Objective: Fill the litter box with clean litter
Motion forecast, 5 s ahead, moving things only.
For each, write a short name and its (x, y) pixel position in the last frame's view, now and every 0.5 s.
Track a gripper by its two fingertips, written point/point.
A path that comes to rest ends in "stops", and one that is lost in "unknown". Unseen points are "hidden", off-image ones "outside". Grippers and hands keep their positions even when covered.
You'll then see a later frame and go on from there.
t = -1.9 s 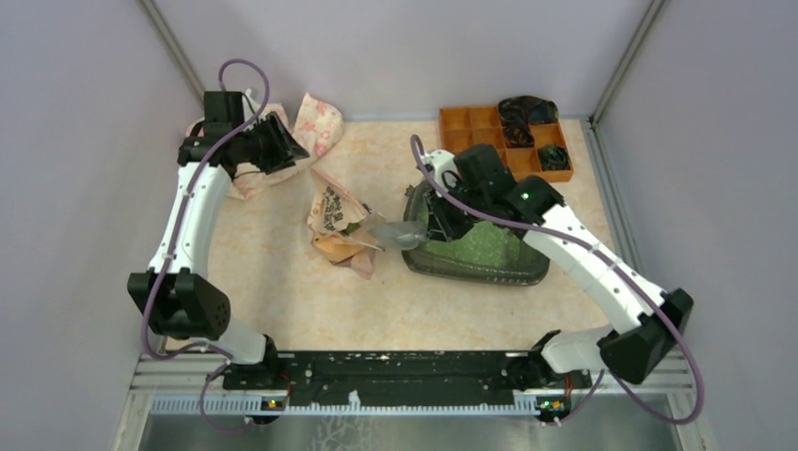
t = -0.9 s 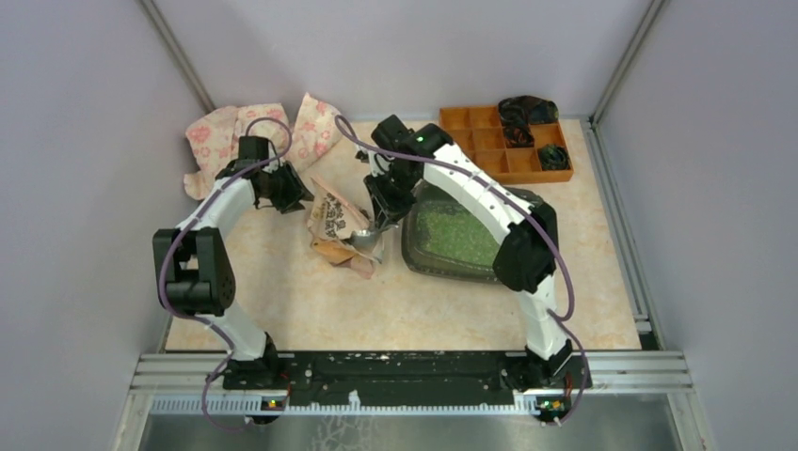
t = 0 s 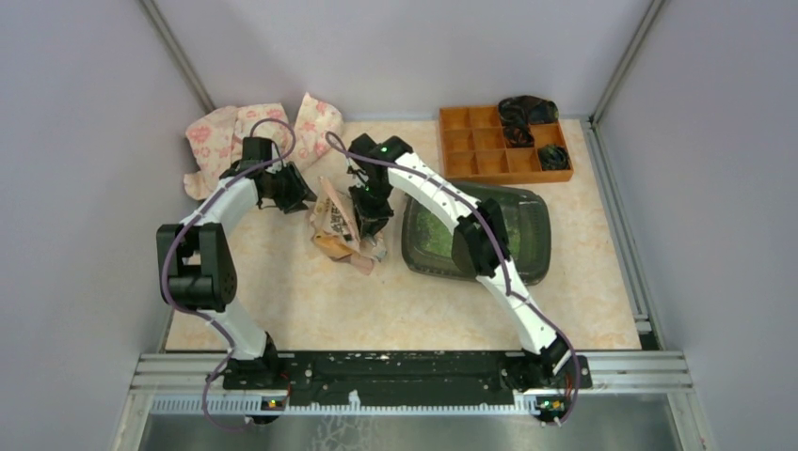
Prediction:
grey metal scoop: (364, 232) hidden hidden (369, 235) (406, 237) (445, 244) (469, 248) (459, 235) (461, 228) (453, 213) (432, 216)
robot's left gripper: (309, 206)/(318, 199) (306, 206)/(316, 200) (301, 206)/(311, 199) (297, 201)/(308, 194) (295, 195)/(306, 188) (295, 194)/(306, 187) (296, 190)/(307, 184) (299, 189)/(310, 183) (300, 170)/(311, 164) (314, 171)/(341, 159) (326, 178)/(355, 167)
robot's right gripper: (364, 239)/(368, 239) (365, 225)/(369, 223) (373, 220)/(377, 217) (386, 245)/(390, 242) (410, 235)/(414, 231) (457, 237)/(462, 235) (467, 221)/(472, 219) (459, 206)/(464, 204) (459, 199)/(464, 197) (453, 173)/(458, 171) (422, 180)/(427, 178)

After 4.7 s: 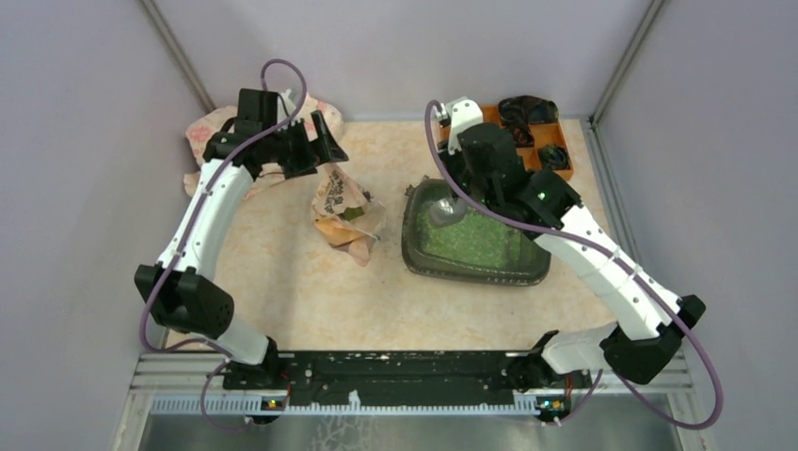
grey metal scoop: (449, 206) (418, 226) (391, 246) (389, 250) (380, 255) (386, 268) (388, 282) stops
peach printed litter bag: (347, 213) (346, 213) (345, 216) (338, 188) (321, 179) (325, 187) (326, 185) (324, 183) (323, 185) stops
robot's left gripper: (319, 170)/(347, 157) (323, 187)/(353, 176) (342, 181)/(347, 179) (332, 156)/(332, 156) (311, 136)/(311, 136) (313, 141)/(313, 141) (313, 141)/(313, 141) (311, 141)/(311, 141) (312, 140)/(312, 140) (312, 143)/(312, 143) (303, 140)/(303, 140)
robot's right gripper: (447, 169)/(451, 167) (407, 181)/(411, 178) (377, 211)/(381, 208) (380, 212)/(384, 209) (367, 217)/(371, 214) (392, 247)/(395, 245) (403, 272)/(404, 272) (359, 222)/(376, 209) (348, 216)/(364, 202) (347, 202)/(347, 201) (326, 168)/(326, 168)

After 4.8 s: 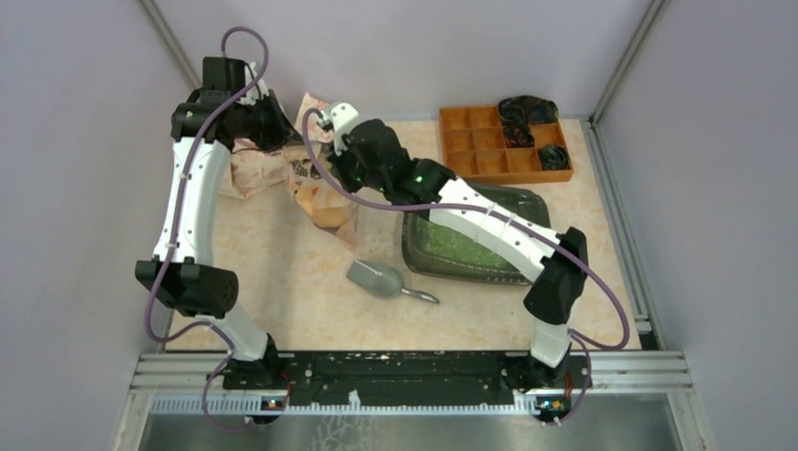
peach printed litter bag: (323, 192) (314, 182) (308, 199) (323, 205) (332, 209) (336, 211) (340, 213) (341, 212) (340, 208) stops
robot's left gripper: (304, 140)/(304, 140) (284, 140)/(284, 140) (291, 143)/(292, 142) (292, 137)/(294, 135) (294, 155)/(294, 155) (330, 196)/(330, 196) (350, 195)/(350, 195) (338, 162)/(338, 162) (349, 158)/(349, 158) (340, 150)/(340, 150) (256, 182)/(282, 161)
robot's right gripper: (332, 171)/(333, 171) (331, 175)/(334, 172) (322, 171)/(335, 154) (301, 188)/(313, 167) (382, 107)/(401, 102) (390, 177)/(398, 176) (351, 208)/(357, 207) (359, 190)/(366, 189) (341, 181)/(348, 182) (356, 188)/(363, 189) (371, 158)/(398, 151)

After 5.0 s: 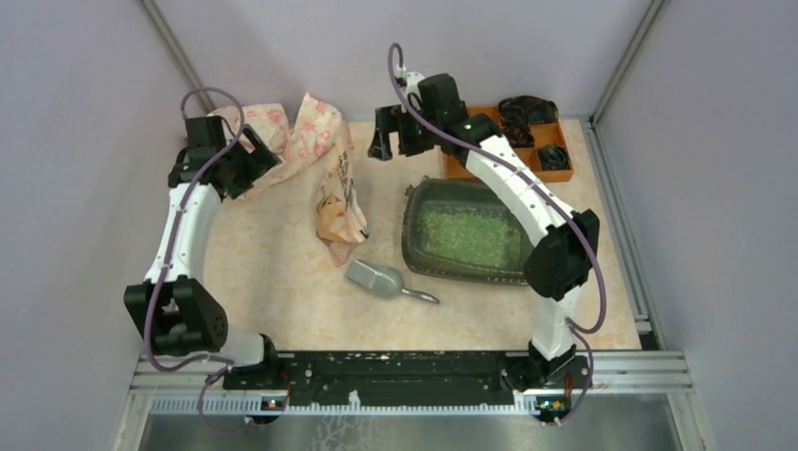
robot's left gripper: (254, 182)/(280, 161) (236, 180)/(261, 157) (236, 180)/(261, 157) (222, 175)/(248, 151) (237, 193)/(261, 170) (268, 200)/(292, 178) (276, 197)/(300, 177) (297, 192)/(323, 173) (303, 197)/(326, 181) (304, 190)/(324, 177) (312, 177)/(317, 174)
robot's right gripper: (370, 154)/(398, 147) (351, 139)/(381, 131) (340, 162)/(369, 154) (356, 167)/(364, 164) (338, 165)/(338, 165) (326, 175)/(326, 175) (325, 183)/(328, 189) (326, 188)/(326, 190) (328, 189)/(332, 202) (343, 184)/(361, 187) (333, 224)/(353, 206)

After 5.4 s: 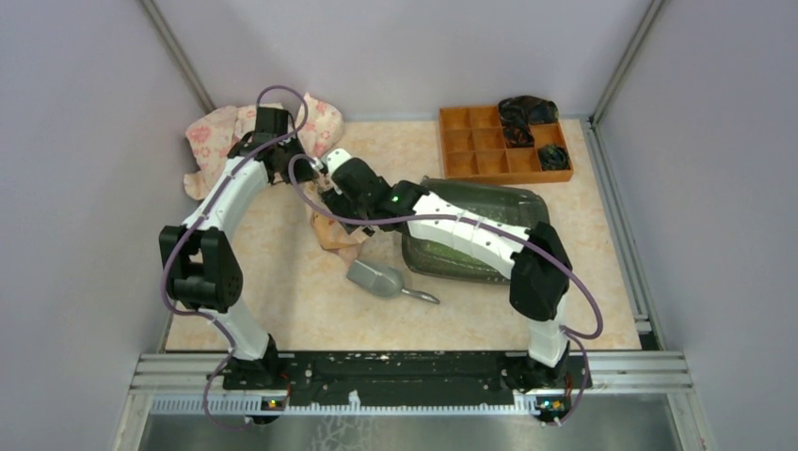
peach printed litter bag: (338, 216) (338, 216) (338, 216) (335, 212) (324, 204) (304, 217) (302, 217) (307, 217) stops
dark green litter box: (476, 232) (476, 232) (476, 232) (476, 232) (476, 232) (476, 232) (480, 233) (488, 235) (493, 237) stops
robot's left gripper: (313, 177)/(316, 175) (313, 176)/(317, 174) (313, 176)/(317, 174) (310, 170)/(311, 170) (284, 155)/(284, 155) (281, 172)/(281, 172) (286, 170)/(286, 170) (294, 168)/(294, 168) (296, 168)/(296, 168) (299, 169)/(299, 169) (303, 169)/(303, 169)
robot's right gripper: (345, 217)/(362, 201) (332, 215)/(348, 200) (333, 229)/(345, 216) (339, 216)/(340, 216) (324, 186)/(325, 185) (306, 230)/(320, 217) (387, 158)/(407, 151) (389, 206)/(404, 199) (409, 220)/(424, 213) (386, 159)/(403, 156) (400, 190)/(414, 189)

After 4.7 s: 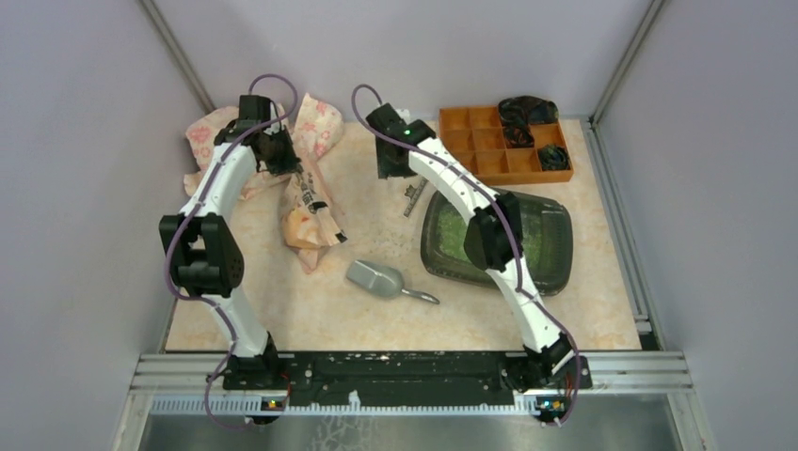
long bag clip: (415, 196) (415, 196) (414, 195) (407, 194) (404, 193) (403, 193) (404, 192) (405, 197) (398, 197) (384, 190) (370, 182)
robot's left gripper: (302, 169)/(302, 169) (304, 169)/(304, 169) (306, 169)/(306, 169) (318, 180)/(318, 180) (320, 177)/(320, 177) (322, 177)/(322, 177) (321, 177)/(321, 177) (321, 177)/(321, 177) (310, 163)/(326, 157) (309, 158)/(323, 149) (337, 172)/(338, 170)
robot's right gripper: (389, 176)/(404, 175) (407, 187)/(420, 186) (409, 190)/(424, 190) (404, 188)/(420, 188) (400, 183)/(415, 185) (395, 179)/(410, 182) (398, 185)/(407, 186) (406, 183)/(406, 183) (406, 188)/(407, 188) (392, 166)/(392, 166) (382, 173)/(383, 173)

